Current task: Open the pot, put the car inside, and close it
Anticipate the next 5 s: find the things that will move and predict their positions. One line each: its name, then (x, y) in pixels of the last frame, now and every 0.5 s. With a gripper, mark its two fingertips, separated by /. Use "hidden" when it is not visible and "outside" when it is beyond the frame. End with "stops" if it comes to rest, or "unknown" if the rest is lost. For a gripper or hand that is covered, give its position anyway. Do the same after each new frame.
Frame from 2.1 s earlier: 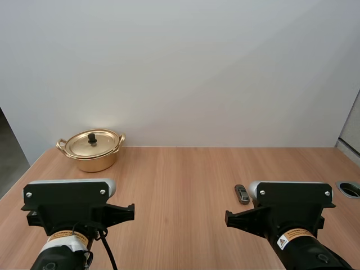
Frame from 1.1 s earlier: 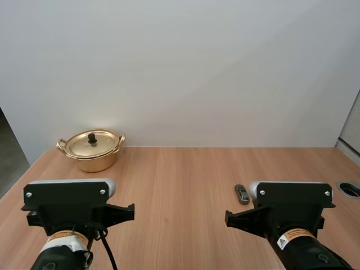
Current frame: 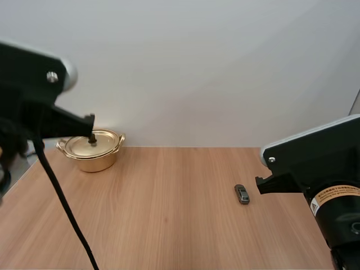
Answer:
gold pot lid with black knob: (92, 143) (92, 143) (92, 143) (92, 143) (92, 143) (92, 143) (92, 143) (92, 143) (87, 123) (74, 72) (56, 20)
robot's left gripper: (28, 77)/(28, 77) (28, 24)/(28, 24) (53, 72)/(86, 87) (73, 106)/(99, 118) (66, 112)/(91, 118) (75, 123)/(99, 127) (79, 132)/(100, 135) (81, 135)/(101, 138) (87, 133)/(96, 135) (71, 68)/(81, 69) outside
robot's right gripper: (298, 141)/(298, 141) (281, 165)/(281, 165) (280, 168)/(280, 168) (285, 172)/(285, 172) (288, 176)/(288, 176) (290, 177)/(290, 177) (290, 178)/(290, 178) (293, 179)/(293, 179) (292, 179)/(292, 179) (283, 181)/(283, 181) (257, 140)/(284, 135)

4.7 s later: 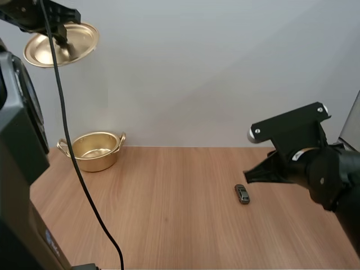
gold pot lid with black knob: (61, 45) (52, 3) (52, 1) (52, 0) (52, 0) (54, 0) (55, 0) hidden hidden hidden (48, 0)
dark gray toy car: (242, 194) (242, 194) (242, 194) (242, 194) (242, 194) (234, 174) (193, 142) (129, 122) (106, 137) (99, 148) (103, 153)
robot's left gripper: (51, 34)/(64, 35) outside outside outside outside outside outside outside outside outside outside
robot's right gripper: (274, 161)/(281, 159) (250, 148)/(275, 145) (237, 175)/(259, 174) (234, 181)/(254, 180) (235, 192)/(253, 189) (238, 192)/(248, 190) (192, 138)/(201, 135) (107, 119)/(116, 115) (87, 132)/(95, 127) (95, 147)/(102, 142) (98, 141)/(105, 136)

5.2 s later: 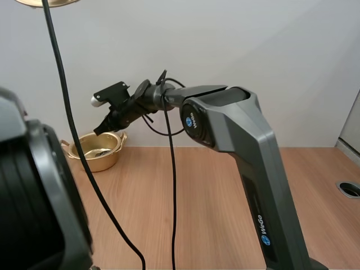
gold pot lid with black knob: (48, 0) (57, 62) (70, 90) (84, 119) (93, 138) (96, 142) stops
robot's left gripper: outside (44, 51)/(57, 52) (75, 102)/(84, 103) (84, 124)/(93, 124) (88, 130)/(97, 131) (89, 132)/(97, 133) (85, 132)/(101, 134) (96, 84)/(114, 88) (89, 48)/(115, 54) (85, 89)/(115, 93) (102, 130)/(134, 136)
robot's right gripper: (107, 126)/(107, 125) (154, 89)/(154, 89) (194, 45)/(194, 45) (206, 42)/(206, 42) (217, 42)/(217, 42) (217, 42)/(217, 42) (217, 42)/(217, 42) (223, 40)/(223, 40) (241, 36)/(241, 36) (235, 14)/(235, 14) (266, 30)/(266, 30)

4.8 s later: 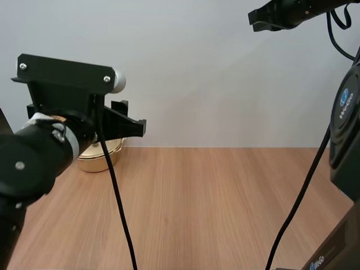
robot's left gripper: (92, 101)/(125, 106) (97, 167)/(127, 171) (78, 194)/(109, 194) (87, 192)/(117, 191) (79, 191)/(109, 189) (78, 193)/(108, 192) (92, 192)/(92, 192) stops
robot's right gripper: (257, 23)/(257, 23) (254, 33)/(254, 33) (232, 73)/(232, 73) (226, 135)/(226, 135) (230, 133)/(230, 133) (234, 129)/(234, 129) (232, 133)/(232, 133) (230, 168)/(230, 168) (261, 171)/(261, 171) (242, 194)/(242, 194) (254, 198)/(254, 198)

